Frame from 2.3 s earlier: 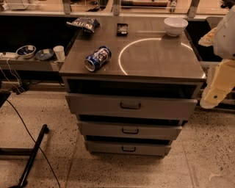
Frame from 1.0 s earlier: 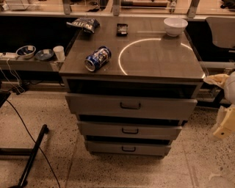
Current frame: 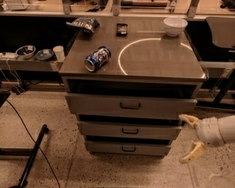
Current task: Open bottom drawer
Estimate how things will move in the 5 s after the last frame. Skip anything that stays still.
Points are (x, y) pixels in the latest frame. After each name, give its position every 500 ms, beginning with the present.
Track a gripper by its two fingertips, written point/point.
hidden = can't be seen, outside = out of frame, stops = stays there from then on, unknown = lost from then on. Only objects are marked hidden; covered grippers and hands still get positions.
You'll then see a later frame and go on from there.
robot gripper with yellow fingers: (180, 116)/(180, 161) (178, 119)/(181, 162) (172, 130)/(174, 173) (167, 133)/(166, 173) (163, 135)/(162, 173) (165, 132)/(162, 168) (164, 131)/(161, 167) (159, 139)/(158, 173) (154, 145)/(156, 177) (150, 142)/(153, 174) (146, 140)/(149, 170)

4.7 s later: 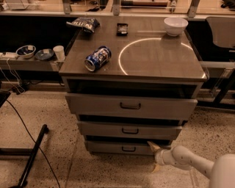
grey drawer with black handle: (128, 147) (128, 147) (128, 147) (128, 147) (128, 149) (128, 148) (128, 148) (128, 149) (128, 149) (127, 151) (127, 152)
robot gripper with yellow fingers: (148, 142)/(152, 173) (146, 140)/(148, 168) (146, 141)/(146, 160) (146, 143)/(145, 156) (146, 145)/(145, 159) (149, 141)/(147, 165) (150, 139)/(147, 167) (149, 142)/(148, 163) (148, 147)/(148, 156) (149, 150)/(148, 158) (150, 146)/(149, 164)

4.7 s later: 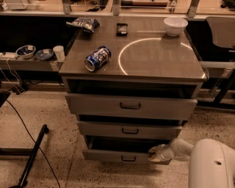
grey drawer with black handle: (127, 152) (127, 152) (128, 152) (128, 152) (128, 153) (127, 157) (127, 160) stops
robot gripper with yellow fingers: (149, 151)/(148, 159) (151, 143)/(150, 167) (151, 144)/(150, 171) (151, 149)/(151, 172) (151, 154)/(151, 173) (151, 160)/(152, 177) (150, 160)/(152, 178) (147, 157)/(149, 171) (148, 156)/(149, 162) (151, 156)/(151, 159) (154, 161)/(154, 164)

